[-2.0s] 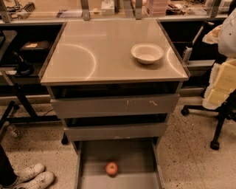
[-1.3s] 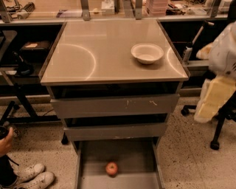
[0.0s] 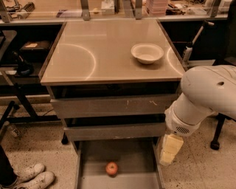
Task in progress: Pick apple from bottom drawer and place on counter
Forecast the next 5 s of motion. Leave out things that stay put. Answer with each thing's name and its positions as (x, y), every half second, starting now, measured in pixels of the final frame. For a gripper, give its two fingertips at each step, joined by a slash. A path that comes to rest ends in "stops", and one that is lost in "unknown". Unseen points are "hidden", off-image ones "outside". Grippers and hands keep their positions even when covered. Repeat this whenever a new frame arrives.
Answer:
robot gripper: (164, 163)/(166, 113) (157, 166)/(159, 119) (148, 171)/(152, 128) (142, 173)/(147, 134) (139, 175)/(145, 137) (135, 177)/(141, 145) (133, 178)/(140, 148) (129, 178)/(135, 150) (125, 177)/(131, 151) (124, 177)/(130, 151) (123, 178)/(129, 152)

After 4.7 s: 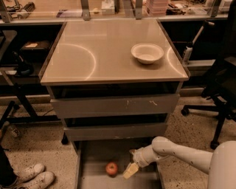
robot gripper: (124, 177)/(129, 151) (123, 178)/(129, 153) (122, 180)/(127, 155) (119, 181)/(124, 158) (117, 181)/(121, 159) (115, 180)/(119, 157) (112, 179)/(117, 156) (111, 179)/(115, 155) (110, 180)/(115, 155) (109, 178)/(113, 158) (108, 176)/(112, 160)

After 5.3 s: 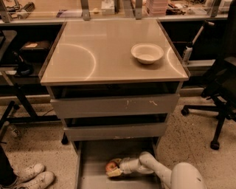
red apple: (112, 168) (112, 167) (112, 163) (112, 158) (110, 156) (109, 153) (108, 152) (106, 150) (102, 148) (99, 145) (96, 142)
robot gripper: (107, 174)/(111, 161) (107, 174)/(111, 160) (107, 169)/(111, 156) (107, 165)/(111, 152) (105, 163)/(109, 149) (103, 161)/(107, 146) (102, 160)/(106, 145) (99, 159)/(103, 143) (96, 157)/(100, 140) (93, 155)/(97, 136) (90, 152)/(93, 133)

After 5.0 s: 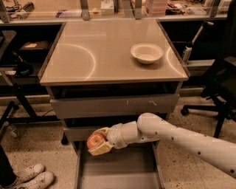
red apple: (96, 142) (93, 134) (92, 129) (95, 113) (95, 106) (94, 102) (92, 90) (91, 76) (93, 63) (91, 58) (89, 55)
robot gripper: (90, 152)/(93, 133) (86, 145)/(90, 124) (85, 140)/(90, 119) (88, 124)/(92, 103) (88, 117)/(93, 97) (87, 113)/(91, 92) (84, 102)/(89, 79) (84, 88)/(89, 65) (87, 74)/(91, 54) (84, 67)/(89, 50) (83, 62)/(88, 47)

